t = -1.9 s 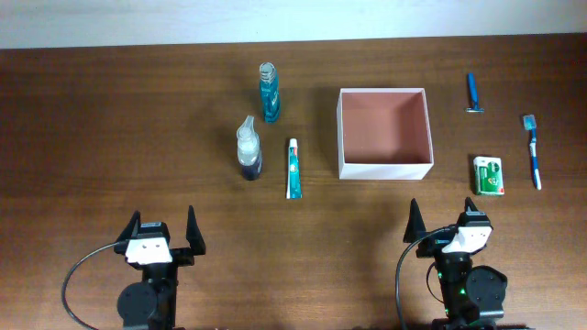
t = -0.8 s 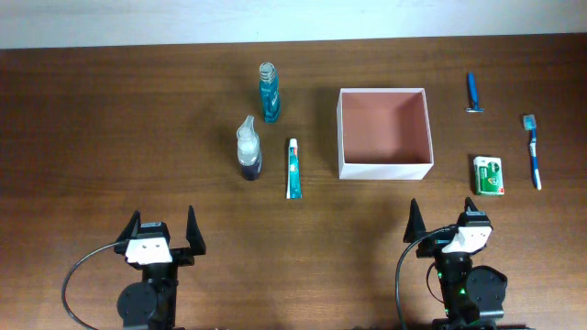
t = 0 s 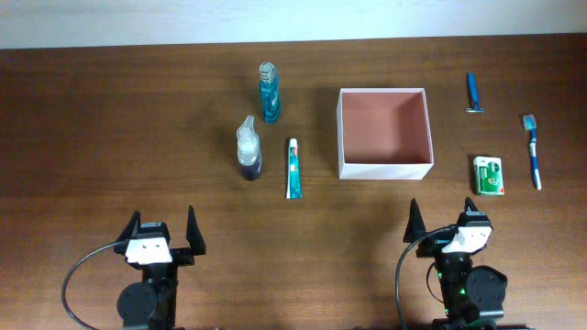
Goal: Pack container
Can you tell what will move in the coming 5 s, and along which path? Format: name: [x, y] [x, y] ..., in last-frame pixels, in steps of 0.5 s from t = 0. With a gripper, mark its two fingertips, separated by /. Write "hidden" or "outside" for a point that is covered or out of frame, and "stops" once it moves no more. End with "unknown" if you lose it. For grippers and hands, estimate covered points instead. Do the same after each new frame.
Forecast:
robot's left gripper: [139, 213]/[189, 209] [139, 213]/[189, 209] [139, 213]/[189, 209] [139, 213]/[189, 209] [139, 213]/[189, 209] [139, 213]/[189, 209] [139, 213]/[189, 209] [139, 213]/[189, 209] [139, 213]/[189, 209] [139, 213]/[189, 209] [129, 197]/[186, 198]

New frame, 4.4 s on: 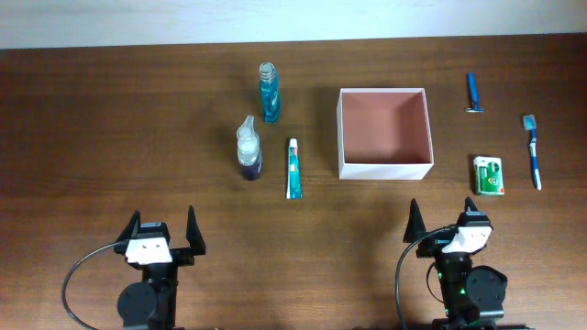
robot's left gripper: [139, 213]/[189, 209] [130, 202]/[184, 199] [134, 156]/[199, 176] [200, 31]/[244, 75] [242, 72]/[286, 102] [244, 97]/[287, 117] [233, 120]/[277, 129] [229, 142]/[273, 147] [232, 143]/[274, 149] [221, 140]/[263, 144] [225, 145]/[267, 148]

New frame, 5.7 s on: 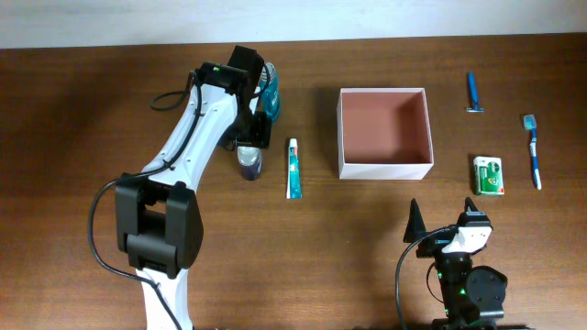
clear pump bottle with purple liquid: [249, 150] [249, 148] [249, 146] [305, 116] [373, 107] [375, 123] [362, 122] [355, 104] [354, 107] [353, 113] [353, 116]
robot's left gripper: [231, 144]/[262, 146] [239, 148]/[258, 148] [239, 148]/[258, 149] [288, 90]/[309, 94] [371, 83]/[393, 92] [373, 108]/[391, 116] [357, 110]/[376, 116] [349, 88]/[368, 92] [349, 91]/[367, 95] [347, 99]/[366, 103] [347, 95]/[370, 100]

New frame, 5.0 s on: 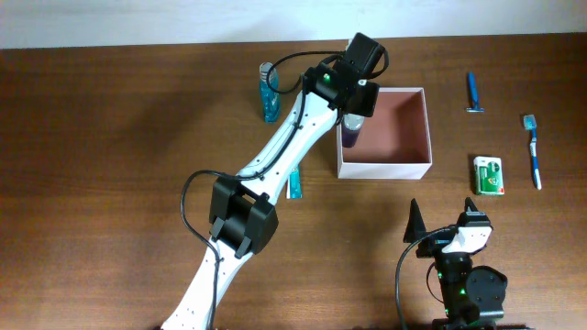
teal mouthwash bottle: [269, 93] [269, 93] [269, 93] [269, 93] [269, 93] [269, 92] [284, 75] [349, 45] [419, 88] [415, 117] [395, 123]
robot's left gripper: [347, 95]/[370, 100] [343, 44]/[373, 49] [251, 54]/[279, 55] [258, 75]/[284, 77] [258, 81]/[282, 83] [263, 81]/[277, 82] [268, 54]/[284, 55] [353, 29]/[372, 36] [425, 68]/[444, 80] [433, 97]/[450, 108] [399, 102]/[414, 110]

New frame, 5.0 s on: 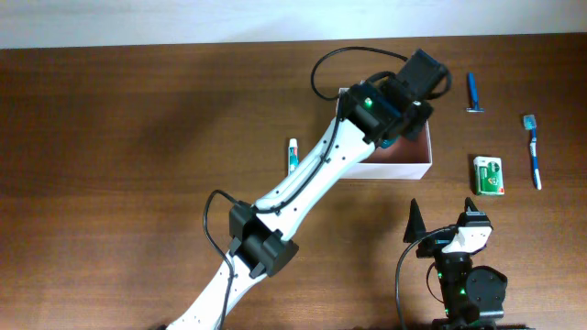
teal mouthwash bottle: [395, 123] [374, 111] [376, 113] [374, 112] stops
robot's left gripper: [399, 102]/[414, 110] [376, 92]/[391, 99] [377, 92]/[393, 100] [377, 90]/[393, 98] [379, 85]/[396, 94] [385, 47]/[412, 60] [237, 17]/[291, 24] [176, 64]/[224, 54] [184, 68]/[230, 58] [184, 60]/[229, 50] [183, 60]/[229, 50]
robot's right gripper: [414, 201]/[461, 200] [414, 201]/[461, 200] [414, 201]/[461, 200] [414, 201]/[461, 200] [414, 201]/[461, 200] [414, 201]/[461, 200] [414, 201]/[461, 200] [414, 201]/[461, 200] [417, 196]/[465, 195] [440, 188]/[498, 188] [453, 175]/[513, 176]

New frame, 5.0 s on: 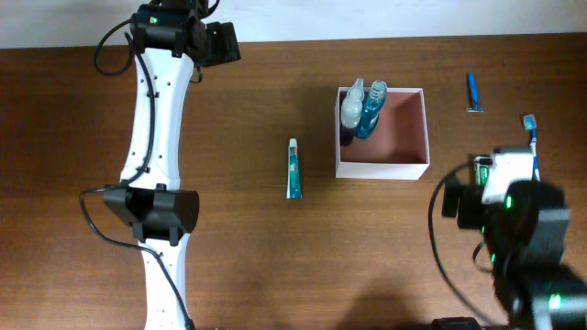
green and white soap pack: [489, 176] hidden [489, 176] [489, 176] [489, 176] [489, 176] [489, 176] [489, 176] [489, 176] [487, 179] [499, 162]
robot's right gripper: [453, 175]/[513, 176] [459, 167]/[520, 163] [477, 174]/[535, 175] [490, 177]/[544, 178] [479, 176]/[523, 176] [472, 177]/[514, 177] [470, 174]/[511, 174] [464, 183]/[505, 183] [464, 184]/[503, 183] [474, 186]/[493, 185] [486, 167]/[502, 168]

